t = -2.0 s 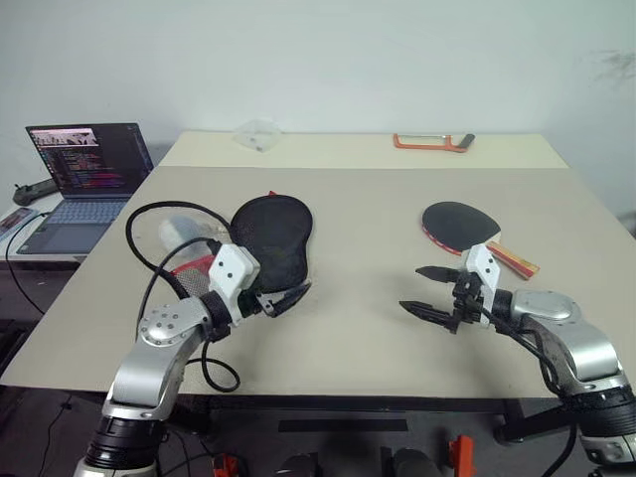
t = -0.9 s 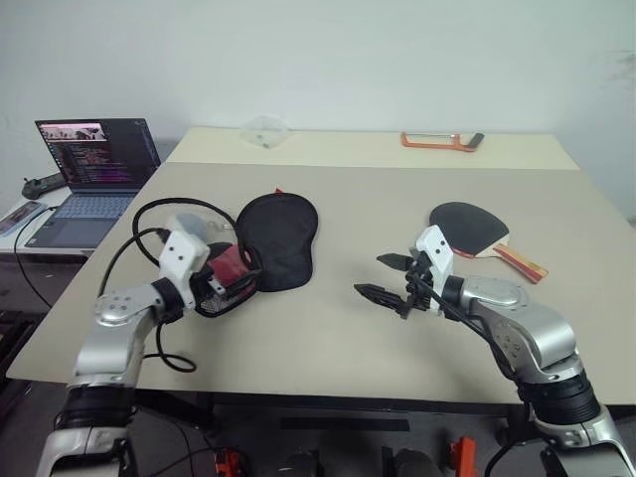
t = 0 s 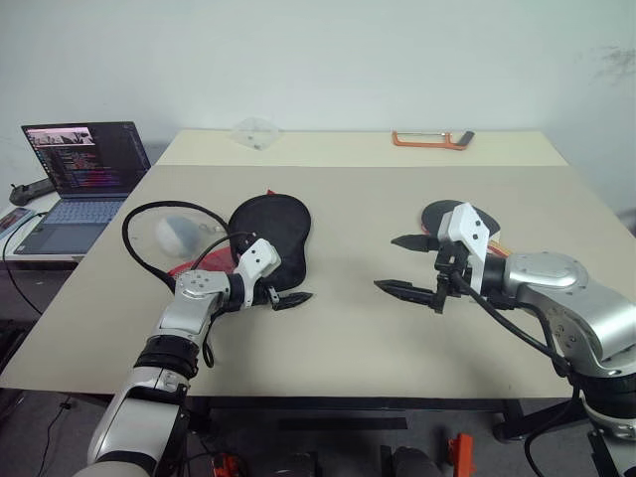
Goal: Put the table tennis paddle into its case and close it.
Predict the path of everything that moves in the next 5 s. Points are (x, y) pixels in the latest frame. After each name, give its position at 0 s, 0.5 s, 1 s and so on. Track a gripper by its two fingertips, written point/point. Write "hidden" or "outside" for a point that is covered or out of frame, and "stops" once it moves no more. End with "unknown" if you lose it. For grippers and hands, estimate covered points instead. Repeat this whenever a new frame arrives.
black and red paddle case: (224, 248) (224, 249) (258, 251) (305, 254) (307, 257) (298, 258) (298, 258) (296, 258) (293, 258) stops
blue and white plush keychain: (180, 236) (180, 236) (205, 231) (255, 225) (256, 228) (248, 229) (248, 229) (246, 229) (243, 230) stops
left gripper: (313, 294)/(291, 264) (301, 281)/(297, 278) (324, 291)/(321, 287) (357, 307)/(354, 303) (376, 305)/(366, 293) (331, 321)/(329, 287) (295, 266)/(279, 240) (266, 283)/(251, 257) (265, 286)/(251, 258) (269, 279)/(256, 249) (273, 275)/(258, 246)
right gripper: (374, 282)/(391, 241) (379, 278)/(396, 238) (387, 271)/(406, 233) (399, 270)/(419, 233) (399, 273)/(419, 236) (391, 275)/(411, 241) (374, 261)/(400, 244) (339, 270)/(362, 248) (349, 263)/(370, 244) (343, 267)/(360, 248) (353, 255)/(357, 250)

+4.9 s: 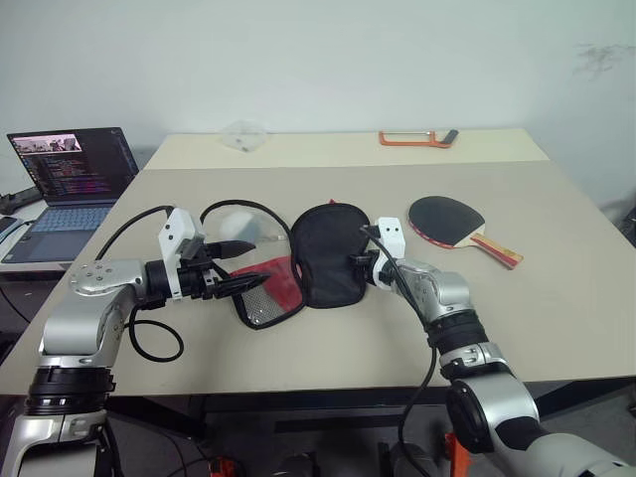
table tennis paddle: (459, 229) (459, 229) (459, 229) (459, 229) (459, 229) (459, 229) (463, 230) (471, 231) (474, 256) (474, 262) (474, 262)
black and red paddle case: (288, 258) (307, 253) (333, 251) (333, 254) (333, 255) (333, 255) (335, 255) stops
blue and white plush keychain: (238, 231) (254, 229) (282, 226) (283, 226) stops
left gripper: (271, 274)/(256, 245) (280, 275)/(267, 246) (295, 272)/(283, 242) (303, 270)/(292, 241) (306, 270)/(295, 240) (331, 283)/(324, 249) (338, 289)/(332, 253) (335, 291)/(331, 255) (339, 294)/(336, 259) stops
right gripper: (349, 258)/(354, 253) (370, 246)/(374, 242) (396, 248)/(400, 244) (396, 250)/(399, 245) (411, 235)/(438, 214) (468, 248)/(490, 221) (480, 252)/(499, 231) (487, 261)/(499, 249) (486, 290)/(496, 276) (471, 285)/(494, 265) (470, 285)/(495, 265)

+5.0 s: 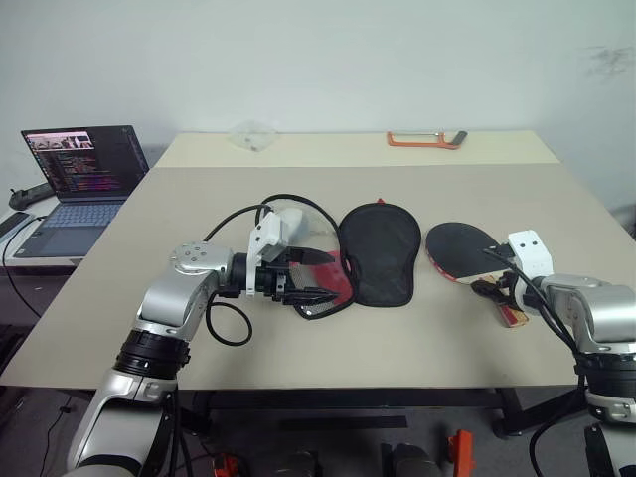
table tennis paddle: (474, 262) (472, 262) (470, 257) (444, 224) (383, 218) (376, 234) (377, 240) (375, 242) (374, 243) (378, 243) (387, 242)
black and red paddle case: (339, 255) (339, 255) (339, 255) (339, 255) (339, 255) (333, 255) (332, 255) (332, 255) (332, 255) (336, 255) (355, 253)
left gripper: (339, 294)/(336, 259) (335, 299)/(332, 262) (331, 300)/(328, 264) (314, 278)/(306, 243) (300, 273)/(290, 238) (301, 269)/(292, 235) (302, 268)/(293, 235) (303, 270)/(293, 237) (295, 272)/(284, 243) (268, 275)/(261, 263) (318, 257)/(314, 253)
right gripper: (470, 285)/(495, 265) (471, 290)/(495, 273) (475, 285)/(489, 277) (446, 255)/(459, 249) (389, 252)/(401, 246) (380, 265)/(392, 260) (372, 268)/(391, 262) (357, 267)/(389, 260) (355, 257)/(391, 238) (409, 270)/(427, 231) (432, 283)/(447, 240)

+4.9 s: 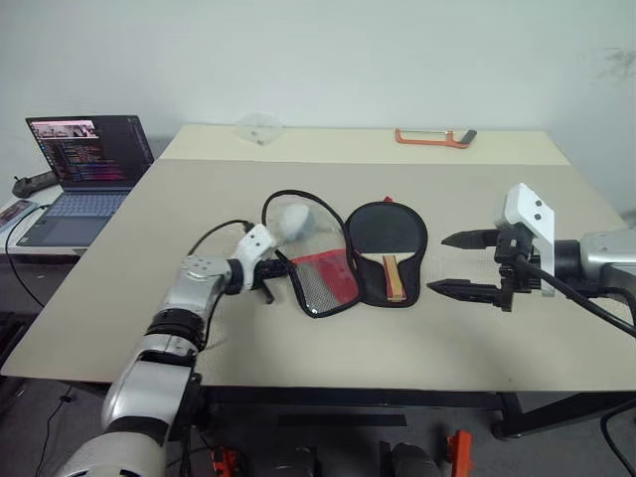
table tennis paddle: (387, 242) (387, 242) (385, 242) (380, 242) (375, 241) (348, 249) (314, 259) (338, 289) (349, 300) stops
black and red paddle case: (347, 253) (388, 250) (384, 250) (379, 249) (374, 248) (348, 258) (315, 269) (337, 299) (348, 311) stops
blue and white plush keychain: (295, 222) (297, 221) (294, 221) (289, 222) (284, 223) (271, 224) (254, 226) (268, 237) (278, 244) stops
left gripper: (296, 266)/(293, 262) (404, 220)/(397, 215) (337, 223)/(333, 220) (317, 226)/(313, 223) (308, 230)/(304, 227) (296, 249)/(293, 245) (281, 273)/(278, 268) (298, 287)/(295, 283) (305, 287)/(302, 283) (300, 291)/(297, 287) (288, 264)/(274, 251)
right gripper: (426, 285)/(440, 241) (455, 275)/(475, 236) (421, 255)/(449, 235) (402, 255)/(431, 242) (388, 260)/(414, 252) (364, 269)/(374, 265) (333, 279)/(338, 275) (357, 313)/(363, 309) (368, 328)/(374, 324) (389, 350)/(411, 327) (349, 328)/(374, 306)

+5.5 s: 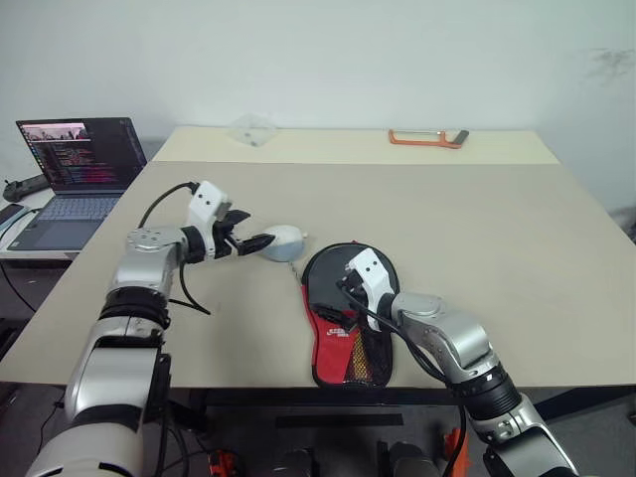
blue and white plush keychain: (282, 243) (282, 246) (282, 249) (291, 240) (300, 230) hidden (436, 252) (422, 254) (412, 245) (416, 242) (419, 241)
left gripper: (276, 236)/(251, 215) (284, 247)/(267, 230) (285, 253)/(276, 242) (297, 245)/(291, 235) (336, 233)/(331, 222) (403, 241)/(402, 230) (440, 263)/(441, 249) (426, 268)/(424, 236) (365, 224)/(348, 199) (345, 234)/(328, 211) (355, 265)/(341, 237)
right gripper: (310, 306)/(336, 285) (313, 302)/(338, 282) (317, 296)/(341, 279) (316, 311)/(337, 291) (317, 316)/(336, 295) (318, 320)/(337, 298) (317, 322)/(335, 300) (310, 324)/(331, 302) (306, 323)/(327, 301) (317, 316)/(336, 291) (359, 287)/(378, 263)

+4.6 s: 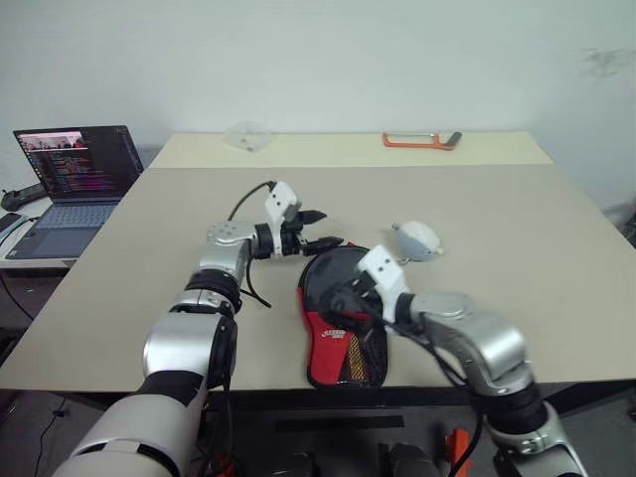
table tennis paddle: (347, 304) (349, 304) (351, 304) (351, 304) (354, 304) (362, 309) (370, 313) stops
black and red paddle case: (346, 315) (349, 315) (351, 315) (351, 315) (354, 315) (361, 319) (368, 324) stops
blue and white plush keychain: (417, 241) (419, 241) (422, 241) (425, 236) (436, 248) (440, 289) (444, 330) (446, 364) (436, 394) (430, 412) (417, 424)
left gripper: (344, 240)/(327, 216) (358, 272)/(345, 243) (371, 298)/(360, 264) (366, 297)/(357, 264) (370, 300)/(360, 266) (376, 307)/(368, 272) (383, 313)/(375, 277) (390, 318)/(383, 281) (396, 319)/(387, 284) (400, 319)/(391, 286) (396, 316)/(385, 282)
right gripper: (320, 314)/(339, 288) (369, 280)/(387, 257) (406, 247)/(424, 229) (408, 243)/(419, 232) (422, 252)/(433, 241) (427, 296)/(440, 281) (432, 340)/(446, 321) (435, 377)/(450, 355) (422, 410)/(440, 387) (414, 432)/(438, 402) (415, 375)/(440, 343)

